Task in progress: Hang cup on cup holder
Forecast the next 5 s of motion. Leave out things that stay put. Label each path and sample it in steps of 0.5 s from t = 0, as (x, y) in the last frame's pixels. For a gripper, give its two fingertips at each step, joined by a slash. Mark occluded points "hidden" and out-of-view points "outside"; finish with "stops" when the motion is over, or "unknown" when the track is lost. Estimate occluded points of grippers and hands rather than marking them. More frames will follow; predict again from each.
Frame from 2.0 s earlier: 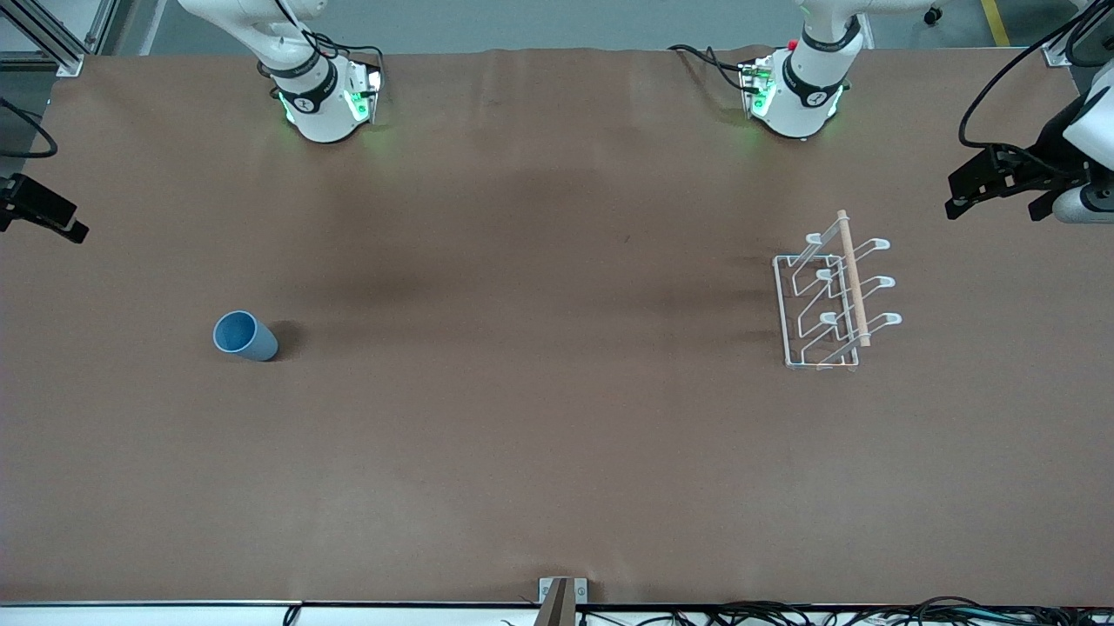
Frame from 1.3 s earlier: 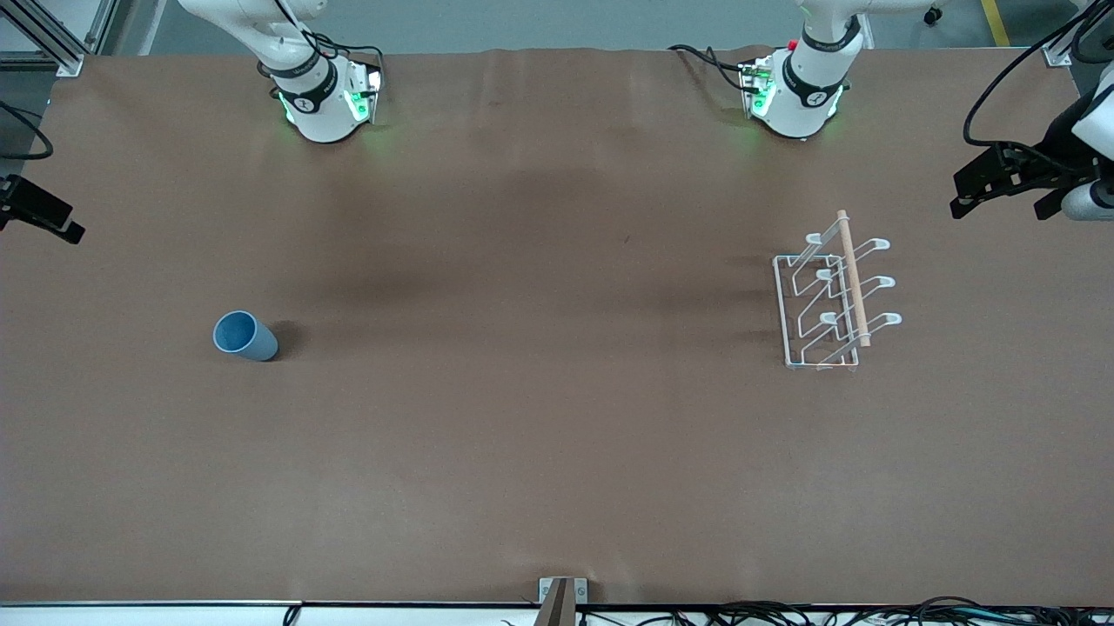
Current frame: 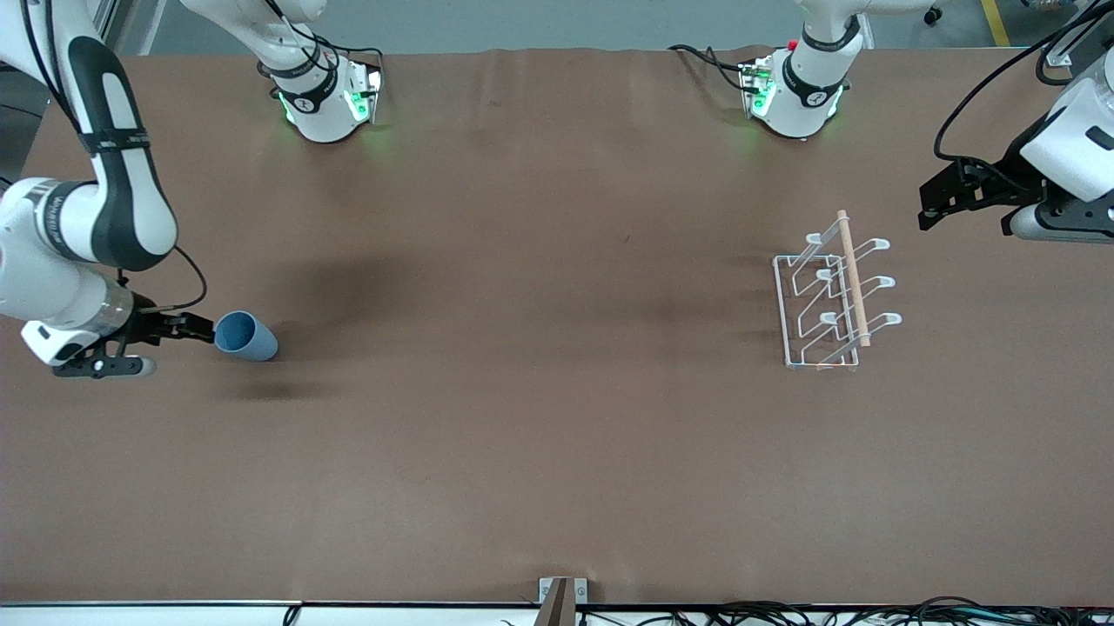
blue cup: (245, 336) (245, 336) (245, 336) (244, 336) (238, 340) (245, 335) (316, 321) (428, 294) (518, 268) (552, 257) (560, 259)
robot's left gripper: (924, 225)/(1000, 229) (924, 225)/(1000, 229) (926, 226)/(1002, 230) (930, 227)/(1005, 231) (937, 226)/(1013, 232) (939, 225)/(1017, 231) (923, 223)/(1001, 247) (860, 206)/(919, 255) (740, 213)/(775, 271) (632, 223)/(652, 277) (582, 230)/(595, 283)
robot's right gripper: (156, 339)/(207, 337) (185, 337)/(232, 334) (208, 336)/(241, 336) (221, 338)/(235, 338) (223, 343)/(225, 343) (193, 339)/(196, 338) (288, 325)/(290, 325) (417, 295)/(419, 294) (502, 276)/(503, 275) (538, 268)/(538, 267) (546, 268)/(547, 266)

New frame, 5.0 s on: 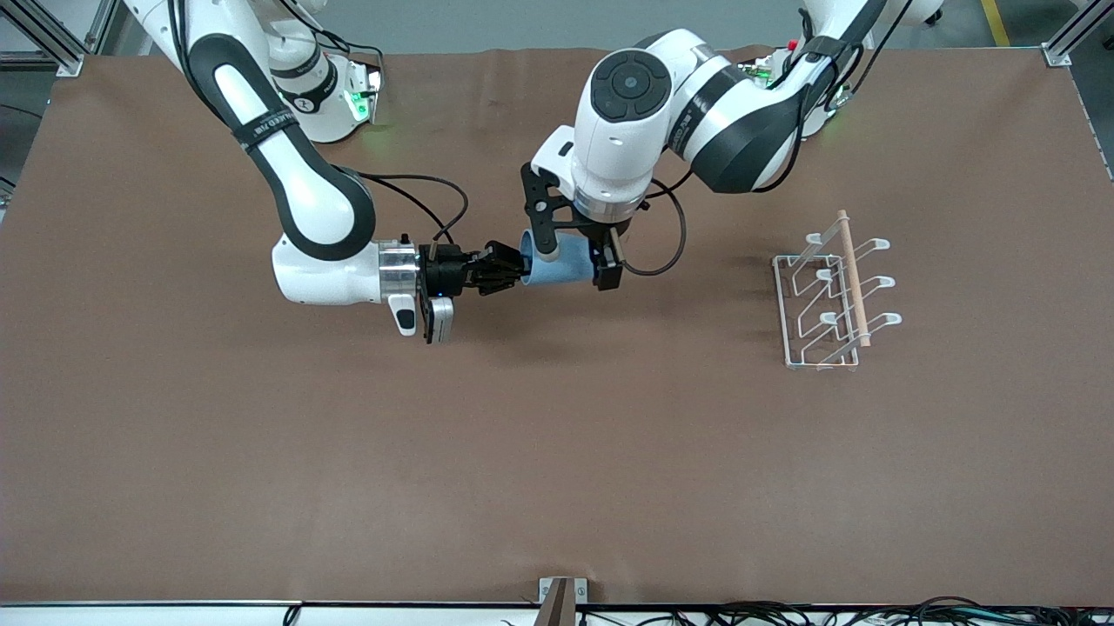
blue cup: (560, 259) (560, 260) (560, 261) (560, 261) (596, 266) (633, 271) (685, 274) (767, 270) (837, 274) (848, 298) (855, 310)
robot's left gripper: (585, 228)/(598, 281) (560, 238)/(572, 291) (546, 242)/(556, 290) (547, 244)/(556, 288) (555, 245)/(564, 289) (604, 254)/(611, 297) (688, 256)/(698, 299) (795, 237)/(814, 282) (822, 258)/(840, 301) (844, 282)/(856, 325) (858, 292)/(867, 335)
robot's right gripper: (546, 268)/(547, 266) (544, 272)/(545, 270) (546, 269)/(547, 268) (546, 269)/(547, 268) (544, 272)/(549, 262) (524, 281)/(534, 256) (421, 329)/(435, 308) (295, 353)/(329, 338) (158, 369)/(214, 359) (51, 348)/(121, 347) (14, 272)/(82, 286)

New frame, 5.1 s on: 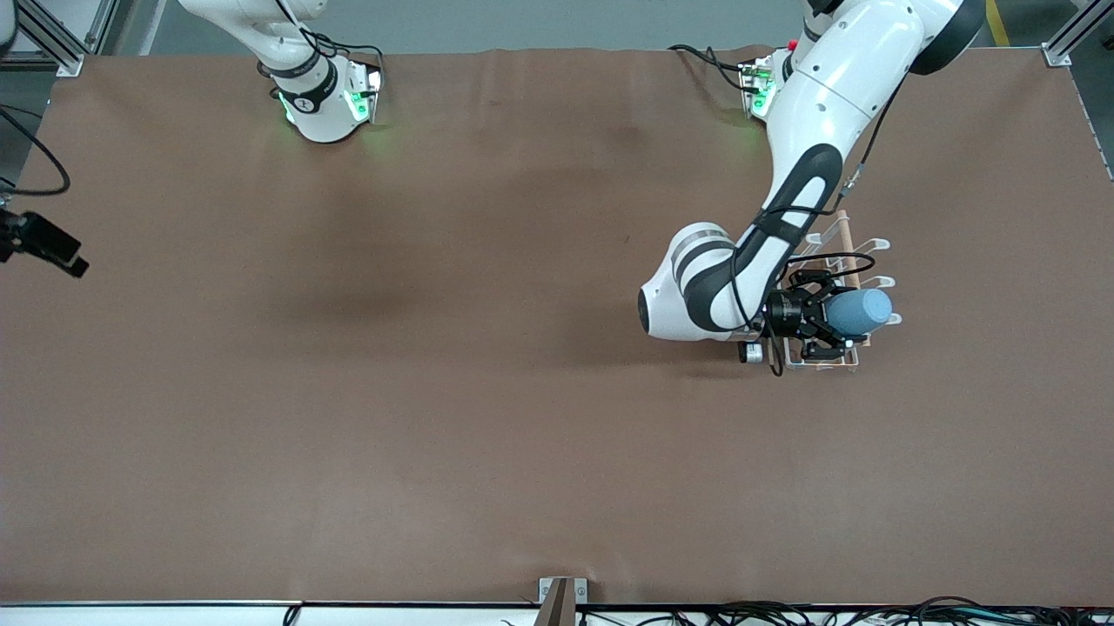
blue cup: (856, 311) (846, 316) (834, 320) (819, 327) stops
robot's left gripper: (857, 293)/(866, 336) (851, 296)/(858, 338) (848, 294)/(858, 343) (848, 296)/(862, 346) (854, 272)/(892, 313) (848, 276)/(913, 300) (887, 265)/(964, 277) (994, 206)/(1081, 209) (996, 201)/(1083, 203) (961, 215)/(1041, 214) (951, 225)/(1029, 224)
robot's right gripper: (10, 254)/(79, 269) (7, 217)/(77, 230) stops

